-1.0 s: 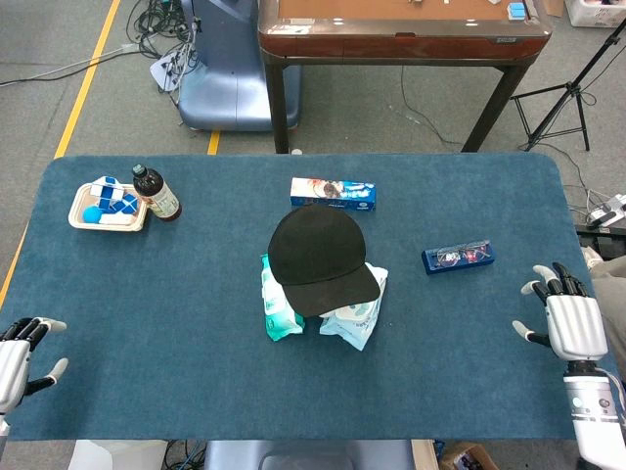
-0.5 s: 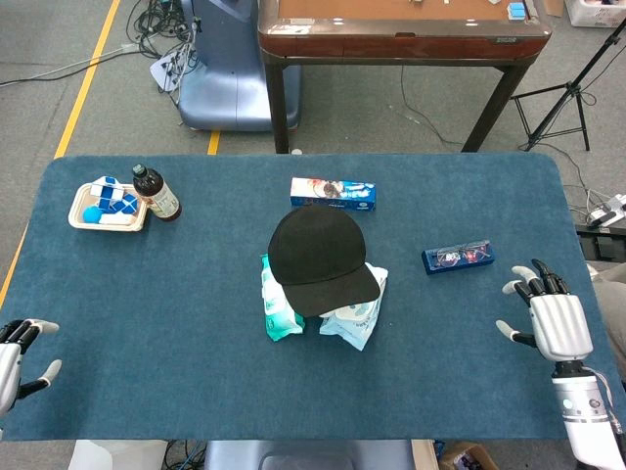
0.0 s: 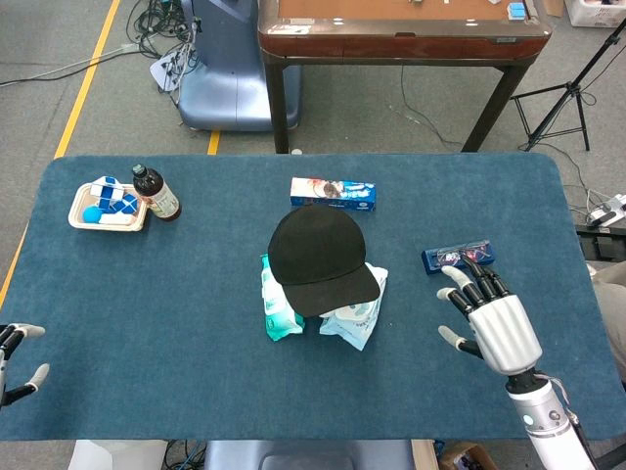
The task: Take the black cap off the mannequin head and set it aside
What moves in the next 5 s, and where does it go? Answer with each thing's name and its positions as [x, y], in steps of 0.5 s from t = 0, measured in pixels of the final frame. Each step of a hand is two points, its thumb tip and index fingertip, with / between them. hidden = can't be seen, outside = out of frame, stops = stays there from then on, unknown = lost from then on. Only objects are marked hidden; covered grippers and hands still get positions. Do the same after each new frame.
black cap: [321, 259] [321, 259] [321, 259] [319, 259] [315, 254] [322, 246] [335, 218] [377, 193] [467, 203] [489, 215] [482, 227]
left robot hand: [47, 365]/[43, 331] [46, 367]/[43, 332] [49, 369]/[45, 334] [49, 370]/[46, 335] [51, 371]/[48, 337] [53, 372]/[50, 337] [53, 371]/[51, 337] [53, 371]/[51, 337] [56, 372]/[54, 338] stops
right robot hand: [440, 329]/[438, 295] [381, 331]/[375, 299] [351, 314]/[345, 283] [334, 307]/[334, 280] [332, 298]/[333, 286] [341, 292]/[341, 278] [354, 268]/[349, 254] [389, 250]/[384, 236] [464, 247]/[460, 235] [474, 249]/[472, 238] [460, 257]/[460, 244]

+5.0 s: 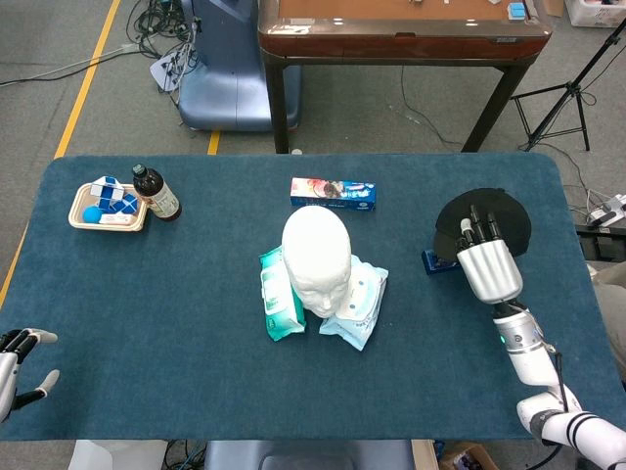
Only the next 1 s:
black cap: [482, 227] [454, 241] [452, 275]
right robot hand: [460, 257]/[460, 244] [437, 281]/[426, 254] [460, 316]/[444, 267]

